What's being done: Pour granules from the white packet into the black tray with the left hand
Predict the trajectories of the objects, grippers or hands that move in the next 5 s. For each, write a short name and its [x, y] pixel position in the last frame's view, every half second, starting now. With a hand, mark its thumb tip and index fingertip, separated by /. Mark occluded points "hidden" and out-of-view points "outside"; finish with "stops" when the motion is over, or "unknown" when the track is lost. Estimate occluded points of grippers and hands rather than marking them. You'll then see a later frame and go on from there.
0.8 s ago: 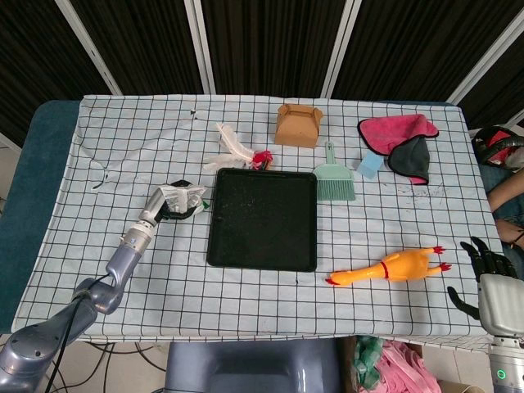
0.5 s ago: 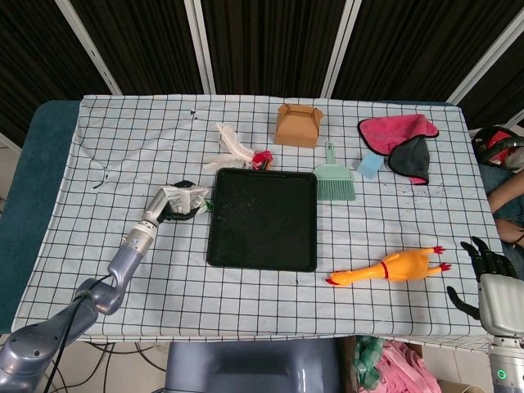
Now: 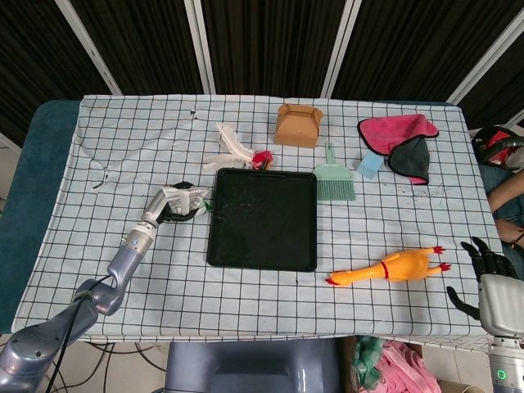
white packet: [187, 201] [186, 202] [188, 194] [194, 186] [227, 186] [238, 185] [239, 188] stops
left robot hand: [198, 210]/[194, 187] [197, 211]/[193, 187] [198, 204]/[196, 179] [201, 197]/[202, 171] [229, 200]/[234, 173] [235, 195]/[244, 172] [233, 195]/[248, 176] stops

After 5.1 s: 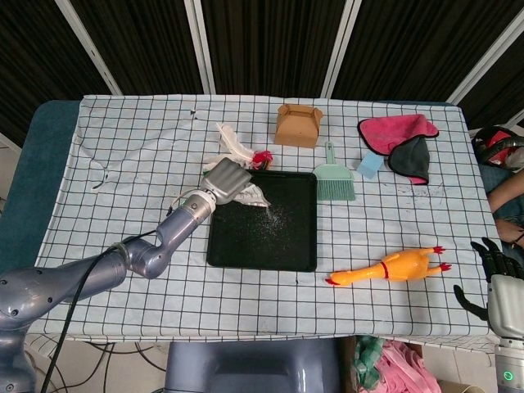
white packet: [239, 189] [248, 185] [239, 182] [201, 183] [188, 202] [193, 208] stops
left robot hand: [232, 196]/[251, 179] [244, 196]/[255, 171] [246, 194]/[246, 167] [210, 193]/[208, 165] [198, 212]/[196, 188] [203, 217]/[202, 194] [204, 220]/[202, 196] [201, 222]/[203, 193] [195, 222]/[198, 190] [179, 218]/[181, 184] [143, 224]/[143, 189]

